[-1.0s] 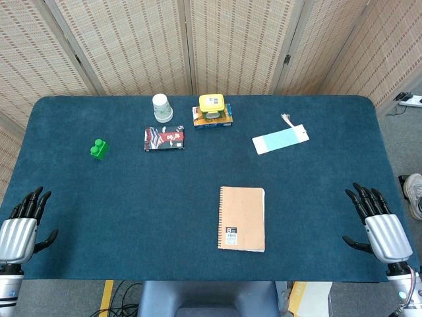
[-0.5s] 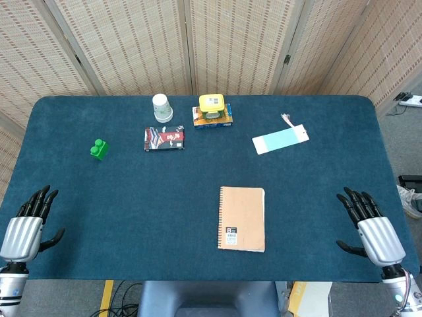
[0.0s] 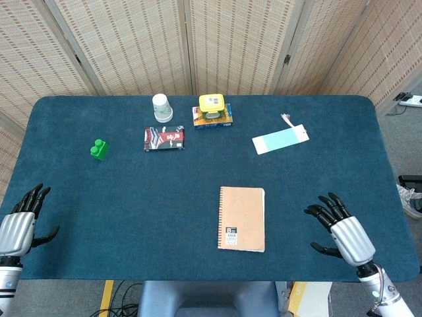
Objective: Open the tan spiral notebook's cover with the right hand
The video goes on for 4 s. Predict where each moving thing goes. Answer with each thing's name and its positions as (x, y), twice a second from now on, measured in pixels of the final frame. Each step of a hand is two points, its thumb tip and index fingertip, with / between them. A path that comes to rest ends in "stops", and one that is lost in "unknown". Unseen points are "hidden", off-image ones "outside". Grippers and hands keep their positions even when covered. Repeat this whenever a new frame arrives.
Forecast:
tan spiral notebook: (241, 219) (241, 219) (241, 219) (241, 219) (241, 219) (238, 217) (236, 215) (234, 217) (219, 215)
left robot hand: (59, 226)/(50, 188) (51, 228)/(43, 190) (46, 226)/(38, 188) (43, 226)/(34, 189) (41, 226)/(31, 189) (36, 226)/(24, 190) (32, 225)/(17, 188) (10, 223)/(0, 189) (9, 222)/(0, 188)
right robot hand: (311, 244)/(304, 211) (286, 251)/(273, 224) (277, 246)/(263, 219) (268, 238)/(256, 211) (262, 235)/(250, 207) (254, 232)/(235, 199) (240, 222)/(218, 190) (215, 212)/(195, 178) (192, 215)/(172, 179)

